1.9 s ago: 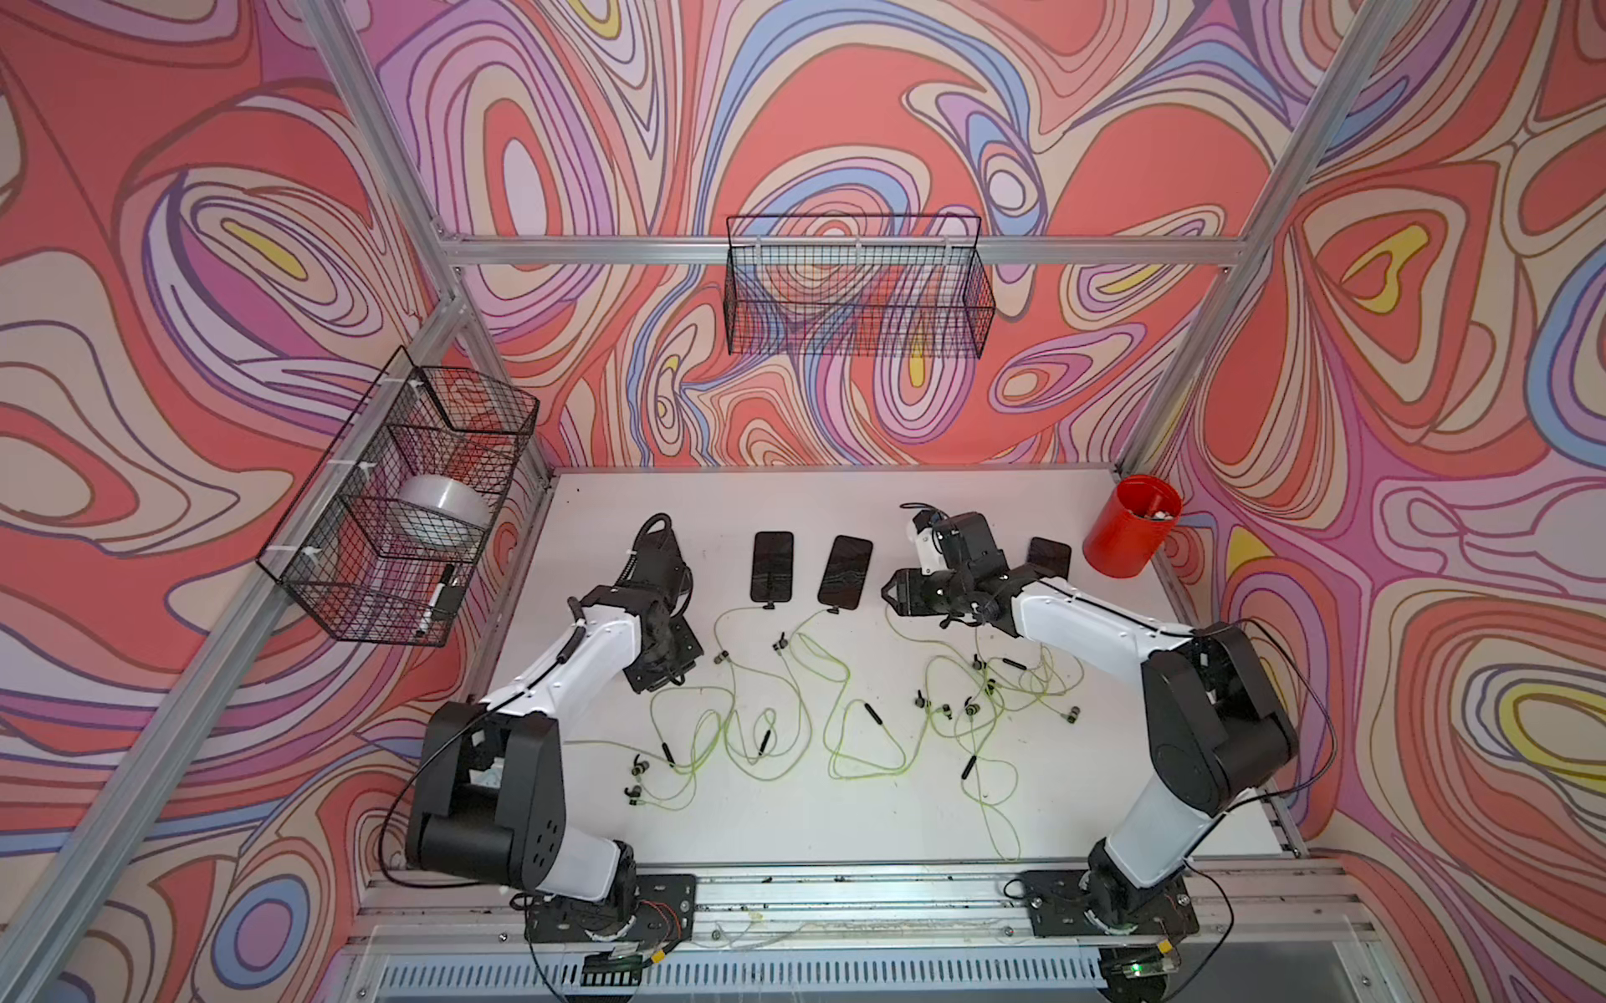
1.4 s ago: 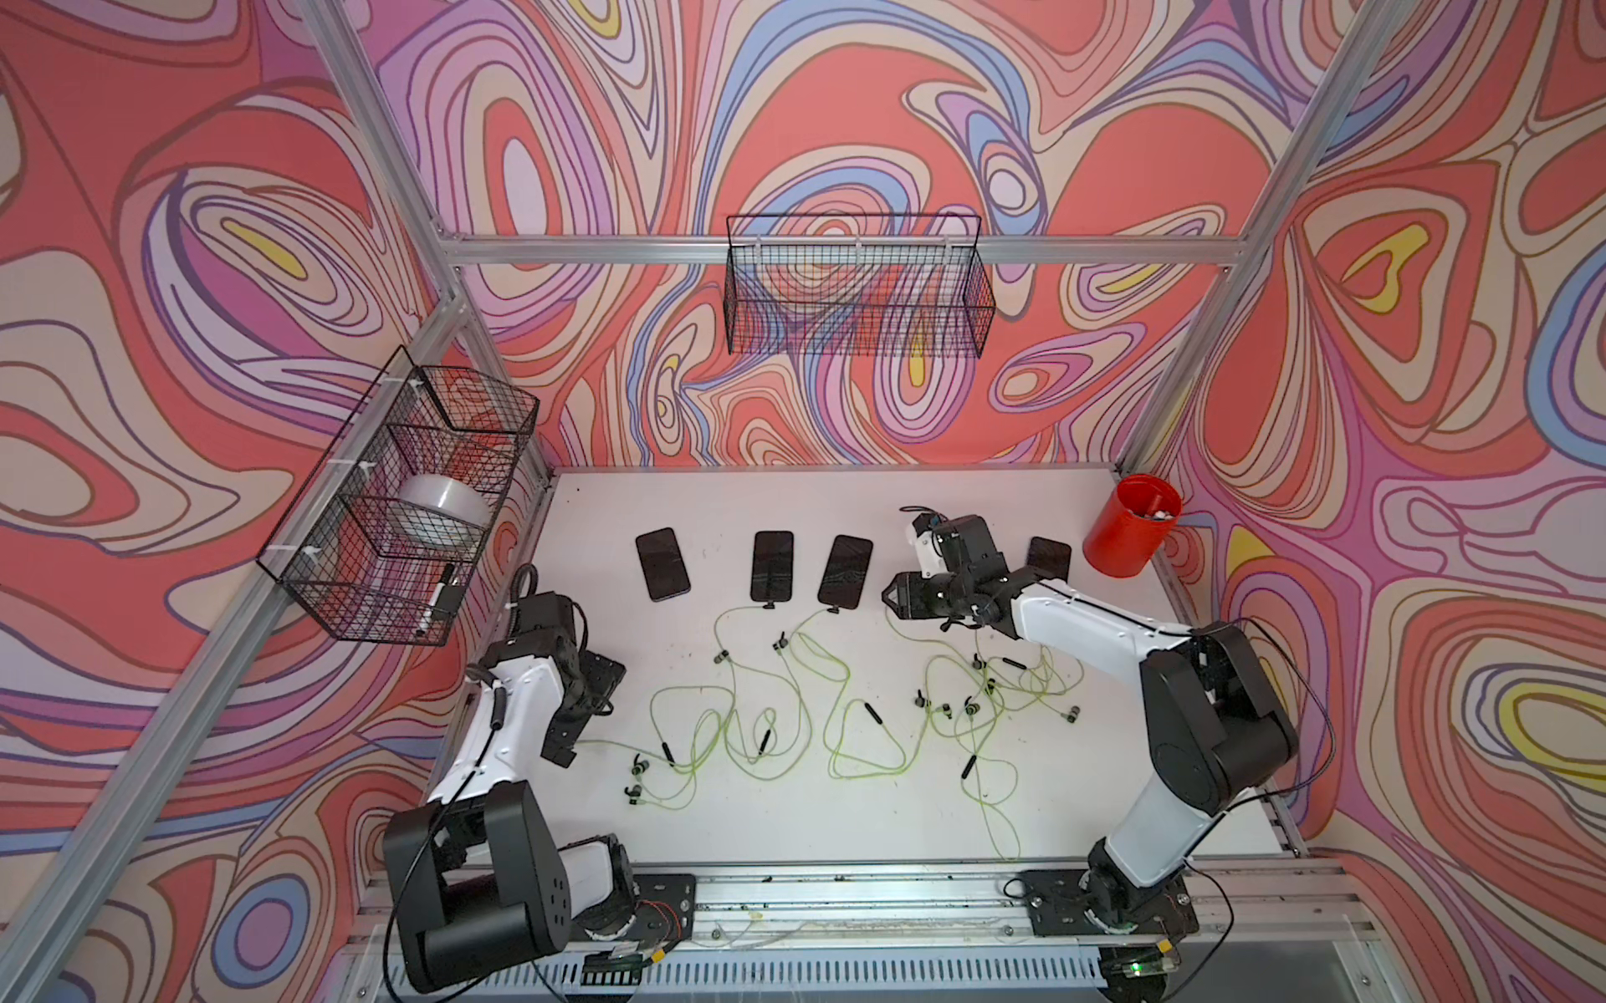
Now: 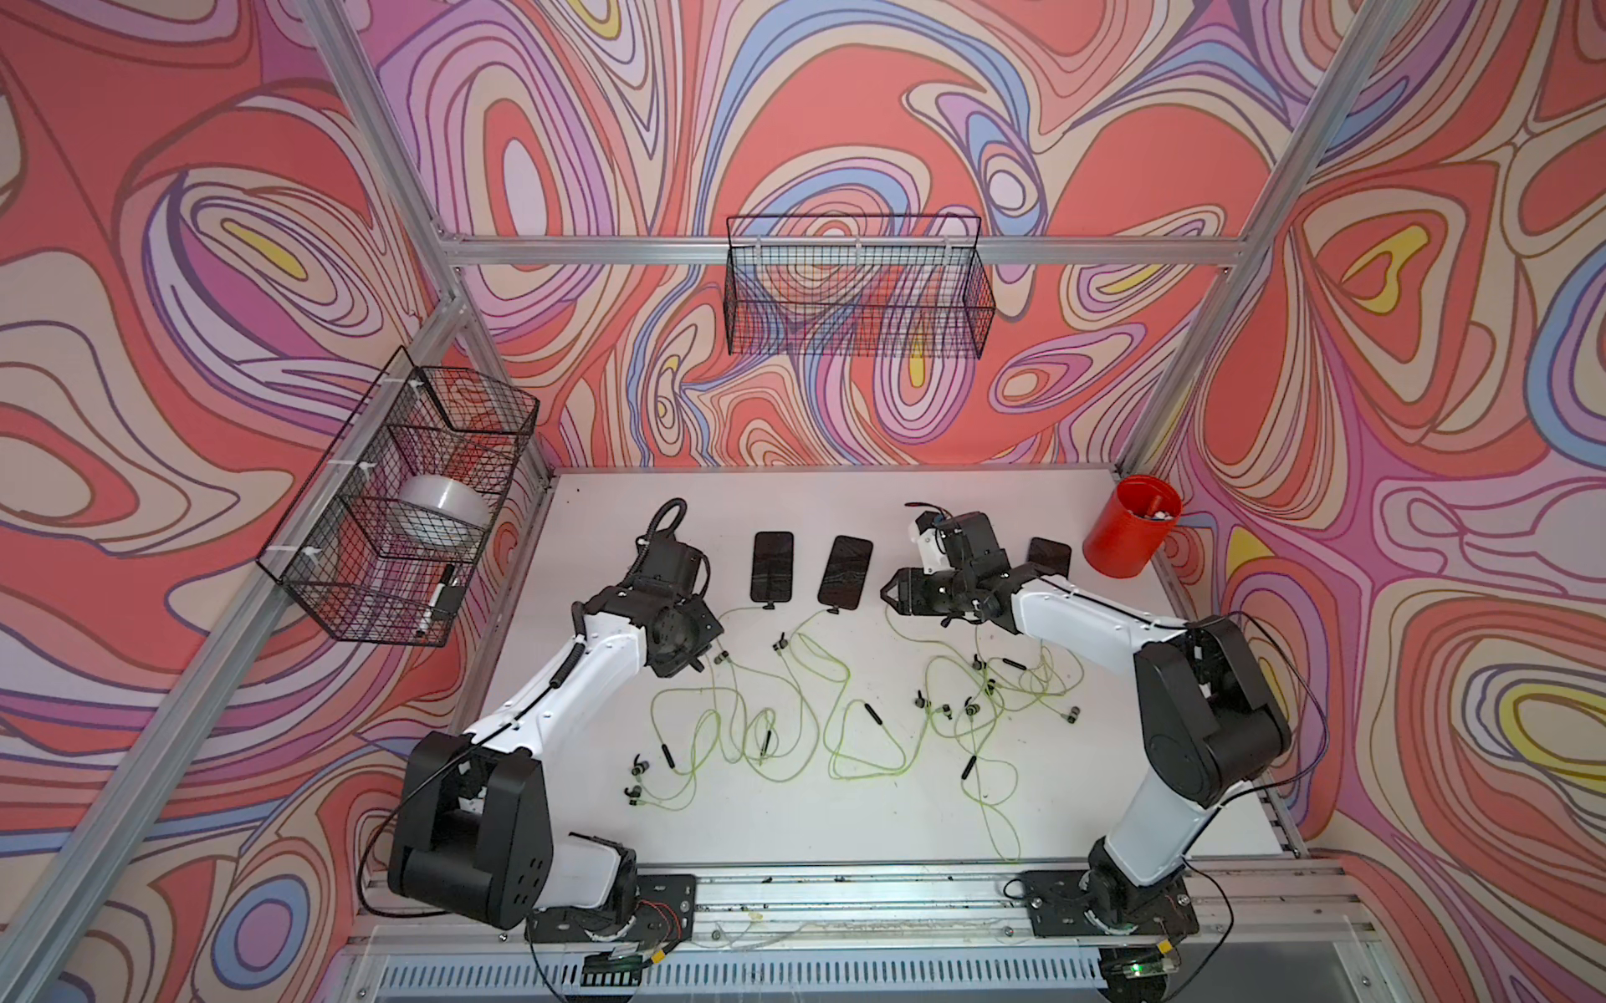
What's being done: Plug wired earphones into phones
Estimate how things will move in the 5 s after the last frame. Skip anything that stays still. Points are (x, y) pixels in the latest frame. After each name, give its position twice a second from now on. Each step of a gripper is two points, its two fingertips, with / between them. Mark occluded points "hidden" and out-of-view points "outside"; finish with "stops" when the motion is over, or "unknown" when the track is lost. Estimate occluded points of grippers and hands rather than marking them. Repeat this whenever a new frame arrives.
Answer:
robot's left gripper: (698, 642)/(698, 642) (708, 687)/(760, 658) (631, 654)/(672, 613) (655, 598)/(684, 556) (687, 587)/(707, 561) (705, 591)/(706, 591) (733, 601)/(733, 601) (762, 619)/(762, 619) (778, 630)/(778, 630) (766, 618)/(782, 623) (717, 577)/(735, 560)
robot's right gripper: (882, 593)/(905, 594) (879, 590)/(903, 592) (878, 588)/(901, 590) (879, 595)/(902, 598) (880, 599)/(903, 601) (882, 599)/(905, 602) (850, 581)/(870, 589) (760, 566)/(777, 578) (753, 578)/(763, 587) (762, 588)/(762, 589) (776, 580)/(776, 580)

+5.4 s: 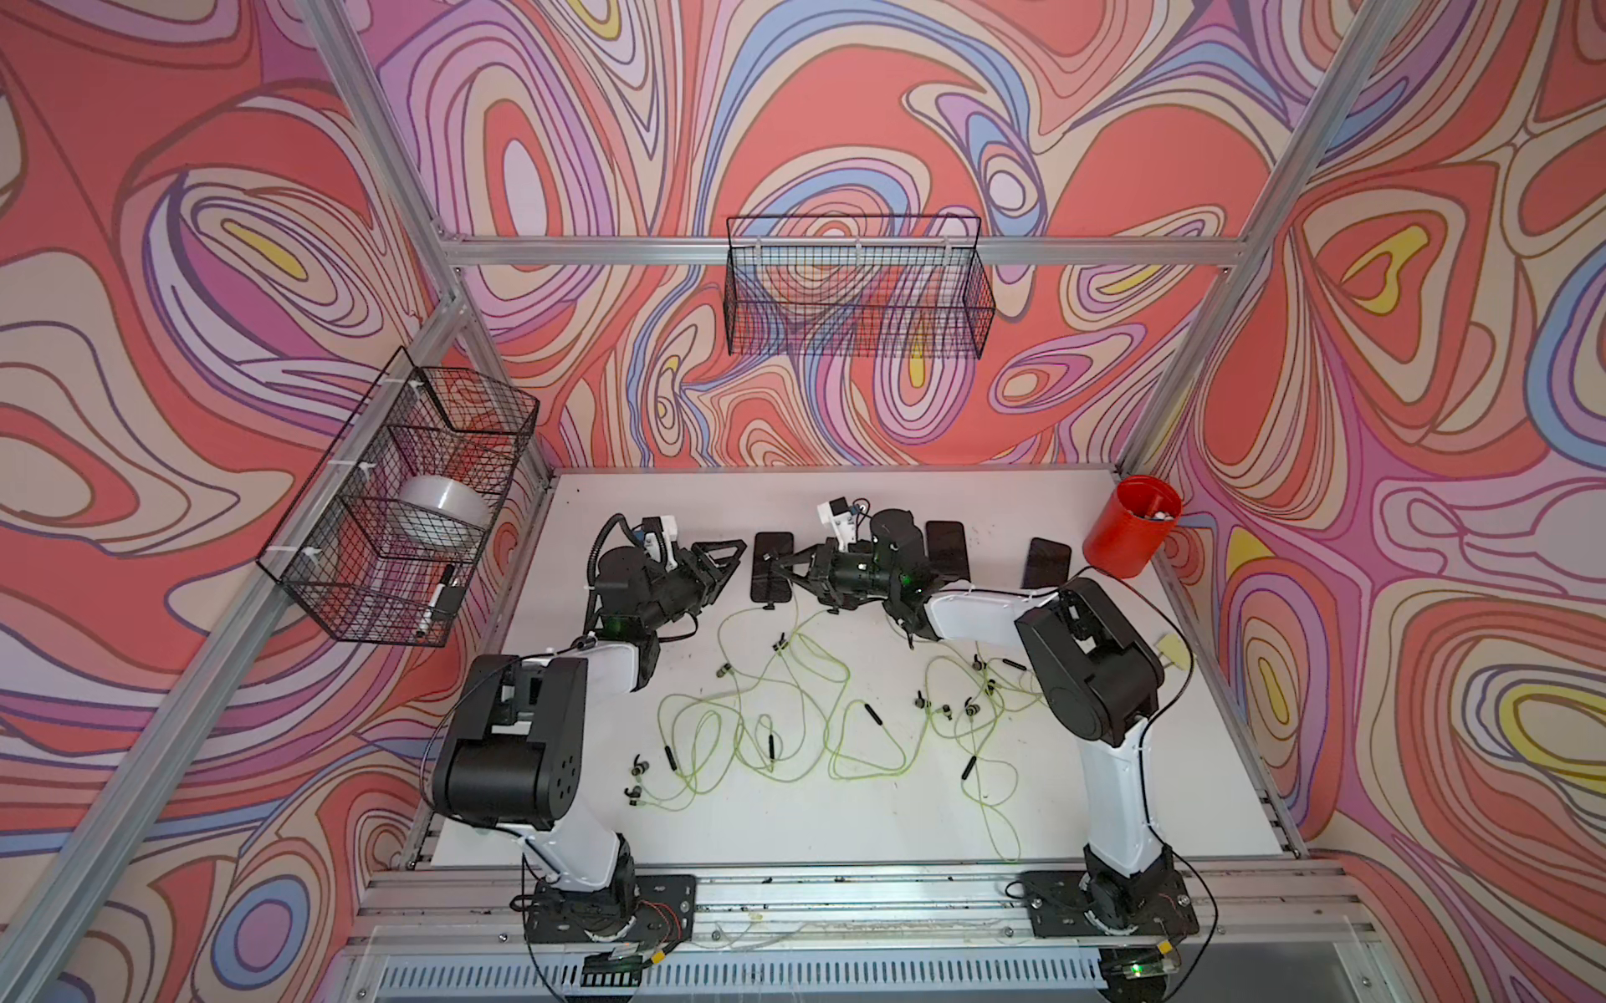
robot's left gripper: (739, 559)/(744, 545) (754, 554)/(756, 545) (755, 547)/(756, 546) (756, 547)/(756, 547) (783, 555)/(783, 555) (789, 563)/(789, 563) (789, 563)/(789, 562) (788, 561)/(788, 560) (757, 565)/(768, 543) (663, 567)/(707, 537) (639, 571)/(690, 552)
robot's right gripper: (773, 565)/(773, 566) (760, 562)/(760, 563) (759, 564)/(759, 565) (768, 564)/(773, 573) (786, 559)/(790, 568) (786, 564)/(788, 567) (787, 566)/(790, 571) (789, 568)/(790, 570) (798, 564)/(799, 565) (819, 566)/(822, 566) (841, 583)/(844, 583)

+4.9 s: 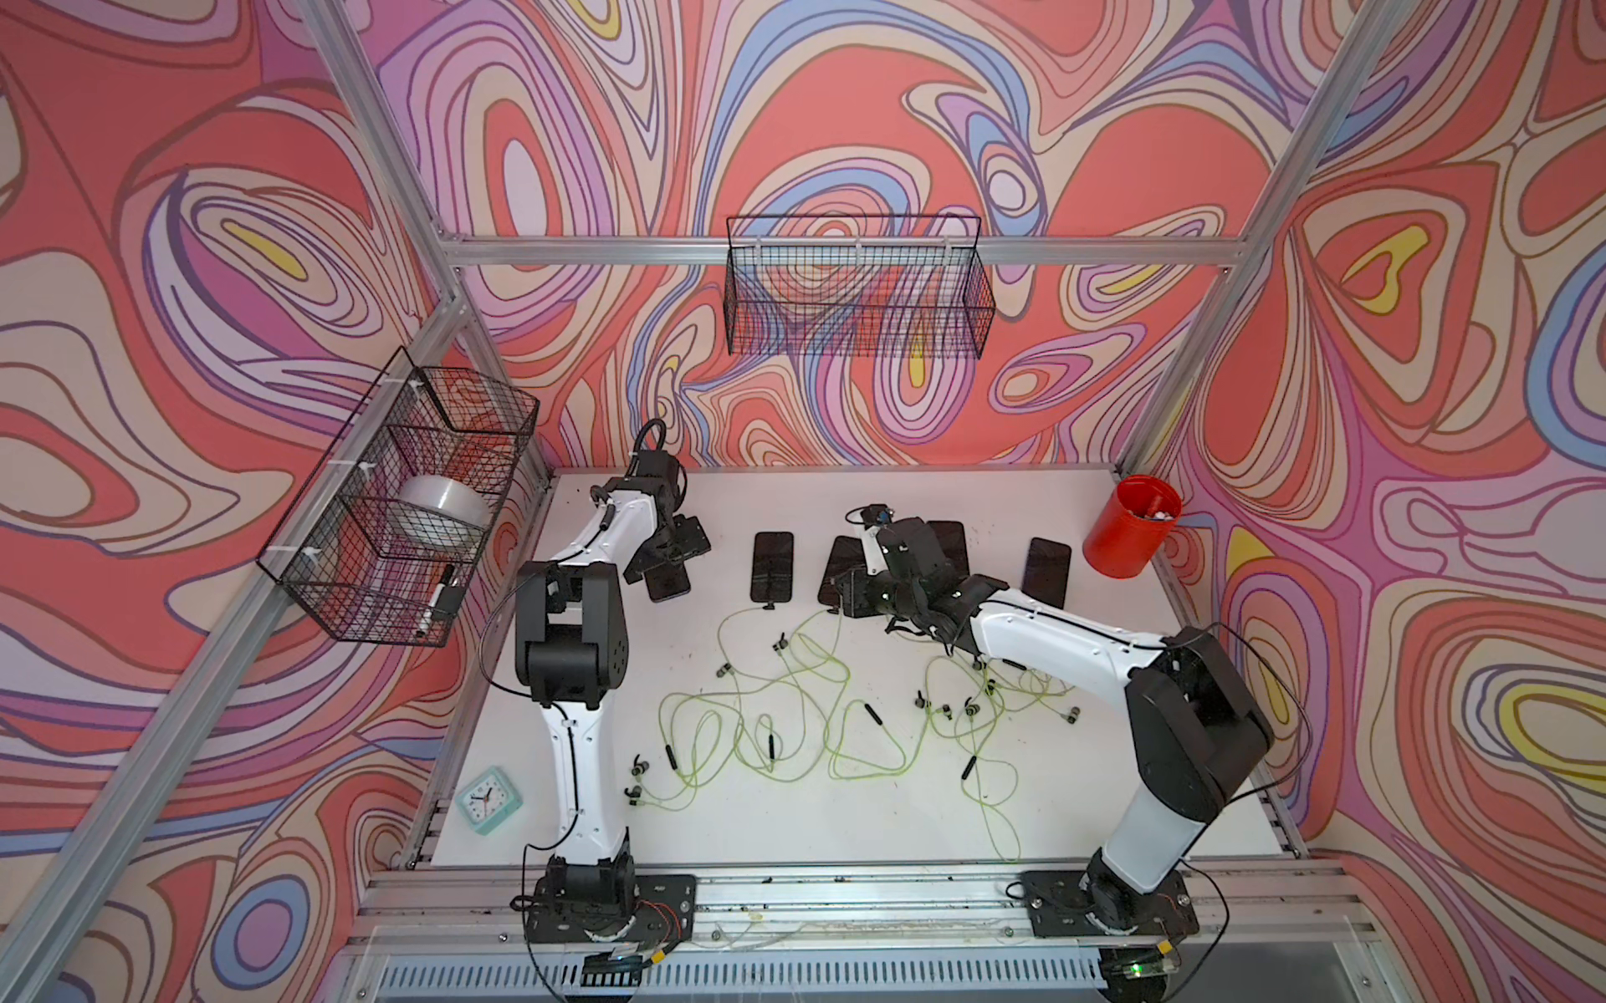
black smartphone: (662, 562) (662, 562) (662, 562) (662, 562) (662, 562) (670, 562) (690, 562) (708, 561) stops
robot's left gripper: (644, 574)/(694, 552) (644, 572)/(695, 560) (646, 570)/(695, 560) (646, 570)/(692, 562) (648, 572)/(686, 561) (649, 578)/(685, 566) (670, 590)/(700, 561) (702, 584)/(714, 542) stops
robot's right gripper: (837, 583)/(839, 583) (846, 591)/(849, 590) (852, 590)/(855, 590) (851, 589)/(854, 589) (852, 591)/(855, 590) (848, 594)/(851, 594) (808, 601)/(810, 601) (776, 583)/(779, 582) (754, 572)/(757, 571) stops

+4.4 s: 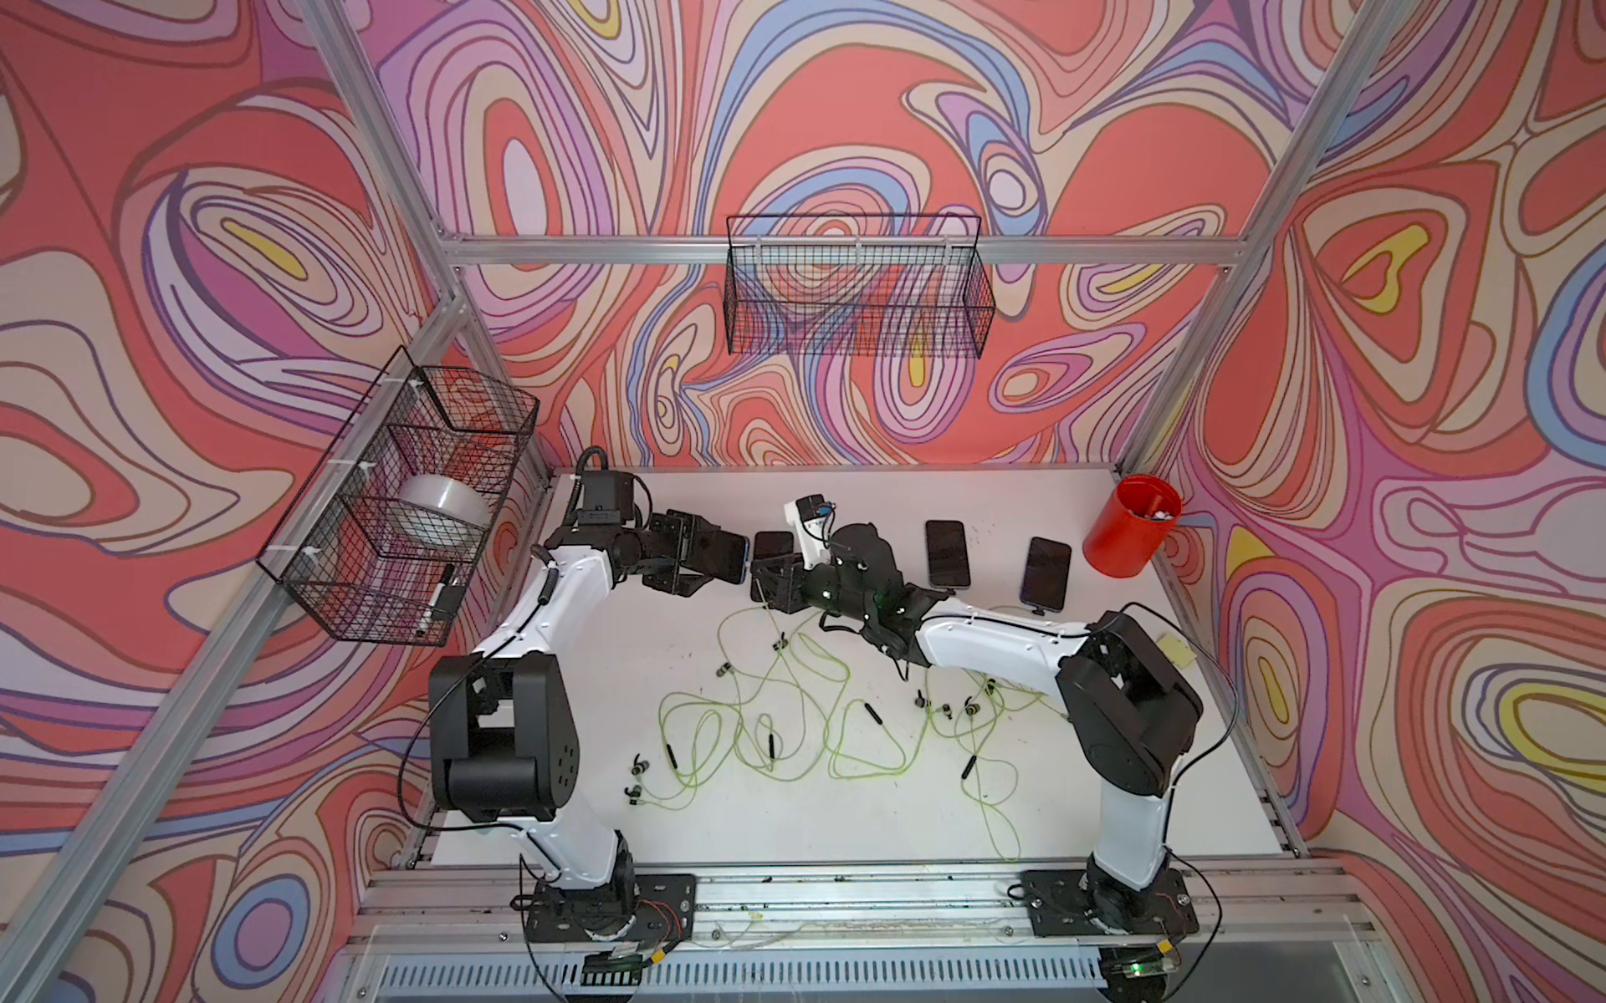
black smartphone: (713, 552) (711, 552) (710, 552) (710, 552) (714, 552) (718, 552) (723, 553) (733, 560) (720, 553) (679, 540) (645, 549)
robot's left gripper: (711, 574)/(717, 531) (711, 576)/(716, 532) (707, 575)/(712, 531) (706, 574)/(710, 531) (710, 575)/(714, 531) (718, 576)/(722, 533) (721, 573)/(727, 531) (741, 588)/(749, 546) (715, 570)/(732, 531) (667, 539)/(700, 519) (611, 550)/(650, 542)
robot's right gripper: (752, 567)/(755, 566) (752, 566)/(754, 566) (750, 564)/(752, 563) (749, 562)/(752, 562) (755, 563)/(758, 562) (755, 565)/(758, 565) (754, 564)/(757, 563) (750, 574)/(777, 568) (828, 563)/(862, 561) (860, 587)/(897, 587) (889, 599)/(928, 599)

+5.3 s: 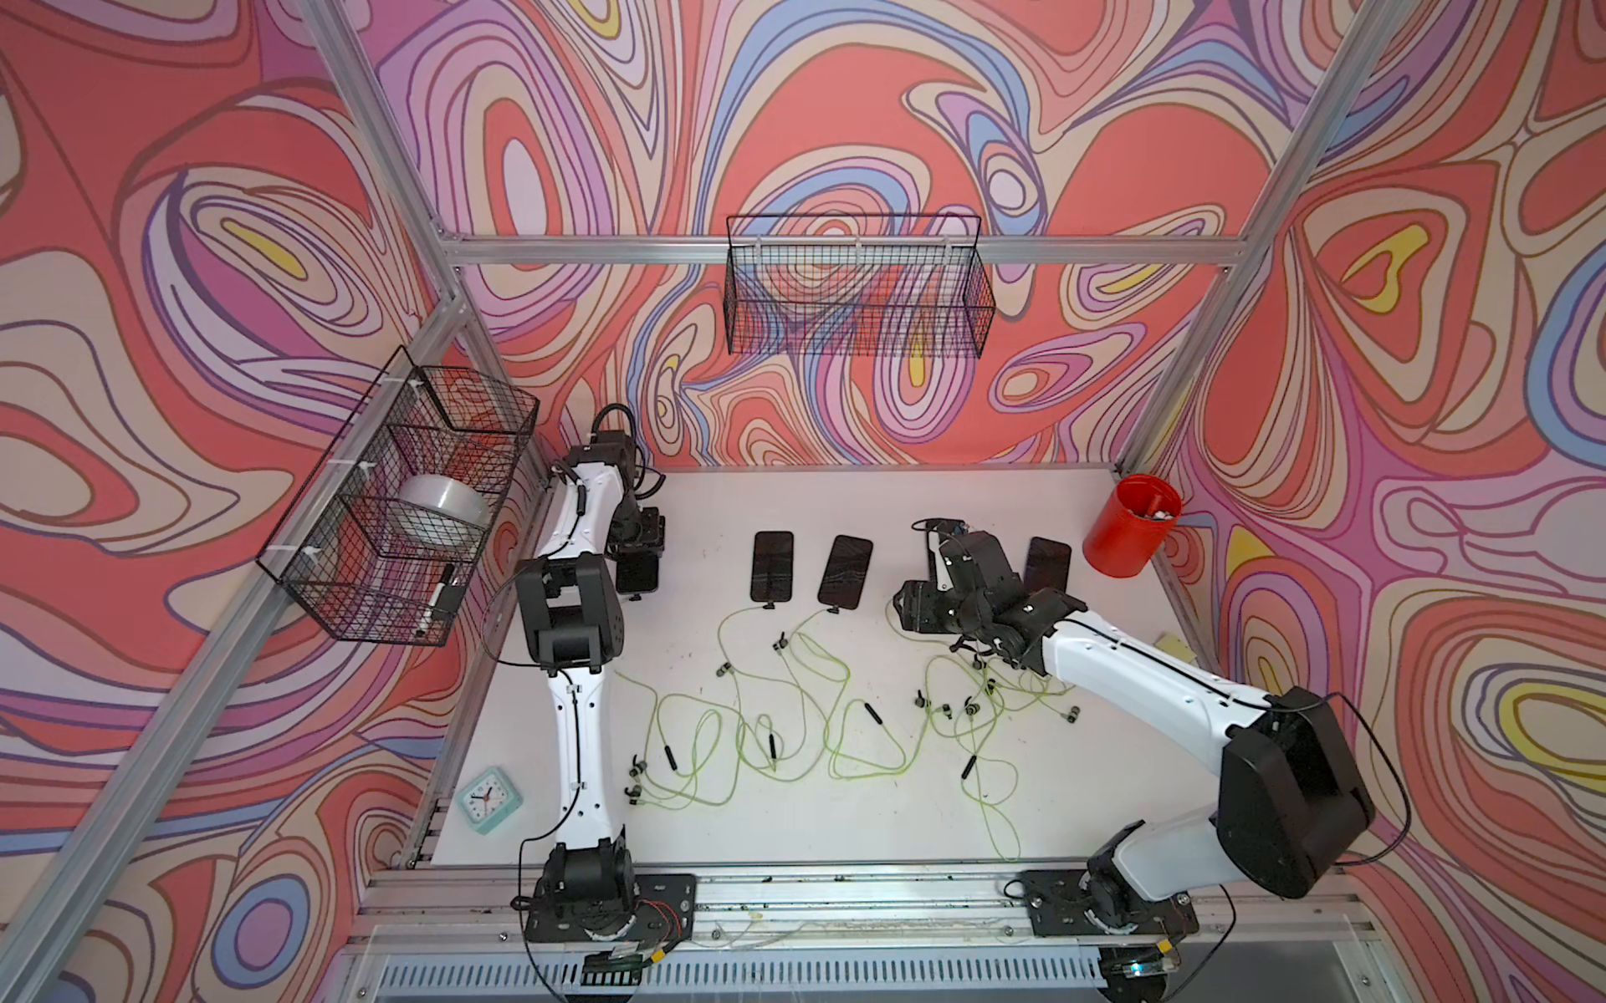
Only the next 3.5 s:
robot's left gripper: (621, 557)/(659, 554) (644, 563)/(681, 561) (626, 555)/(680, 553) (602, 604)/(660, 591) (603, 586)/(658, 574) (600, 621)/(656, 610) stops
robot's right gripper: (896, 600)/(935, 602) (900, 600)/(941, 602) (945, 564)/(1006, 562) (1003, 590)/(1064, 587) (1018, 590)/(1079, 597) stops

